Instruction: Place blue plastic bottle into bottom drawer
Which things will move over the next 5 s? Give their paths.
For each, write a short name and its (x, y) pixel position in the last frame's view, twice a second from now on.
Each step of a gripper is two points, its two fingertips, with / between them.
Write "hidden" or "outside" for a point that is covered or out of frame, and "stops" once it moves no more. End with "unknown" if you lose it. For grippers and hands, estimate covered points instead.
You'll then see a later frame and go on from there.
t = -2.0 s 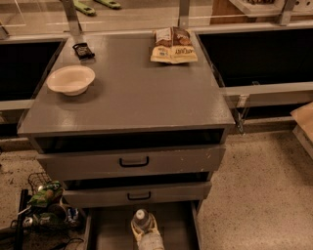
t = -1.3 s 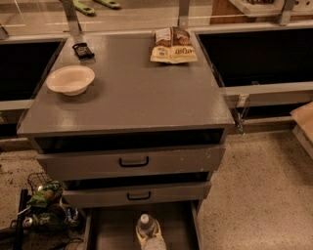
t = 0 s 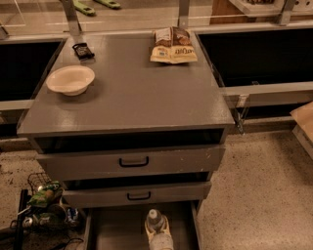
clear plastic bottle with white cap: (155, 223) (154, 223) (157, 223) (161, 223) (163, 223) (168, 222) (173, 221) (175, 220) (173, 220) (170, 218) (170, 217)
robot gripper with yellow fingers: (146, 223)/(165, 218) (146, 223)/(164, 218) (148, 223)/(167, 218) (153, 224)/(172, 219) (155, 224)/(174, 220) (159, 223)/(178, 220) (163, 222)/(182, 220) (165, 221)/(185, 220) (163, 220)/(183, 219) (160, 217)/(180, 217) (159, 217)/(180, 215)

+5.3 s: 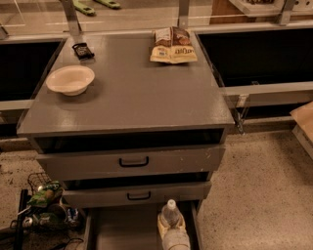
clear plastic bottle with white cap: (171, 217) (172, 218) (174, 218) (174, 220) (175, 222) (177, 226) (177, 228) (174, 228) (172, 228) stops
robot gripper with yellow fingers: (159, 217)/(180, 215) (161, 219)/(181, 216) (162, 220)/(182, 217) (163, 223)/(183, 219) (164, 227)/(183, 221) (167, 232)/(186, 224) (168, 233)/(186, 226) (165, 233)/(183, 225) (162, 233)/(181, 224) stops

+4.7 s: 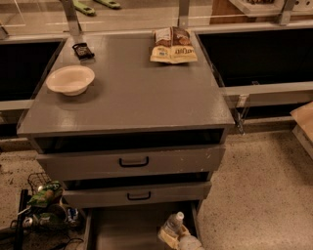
clear plastic bottle with white cap: (171, 229) (170, 229) (169, 229) (169, 229) (167, 229) (166, 229) (165, 230) (164, 231) (163, 232) stops
robot gripper with yellow fingers: (160, 233)/(179, 224) (160, 233)/(179, 224) (159, 233)/(178, 225) (159, 233)/(177, 225) (158, 233)/(176, 225) (157, 232)/(175, 225) (156, 233)/(173, 225) (155, 234)/(172, 227) (154, 236)/(171, 228) stops

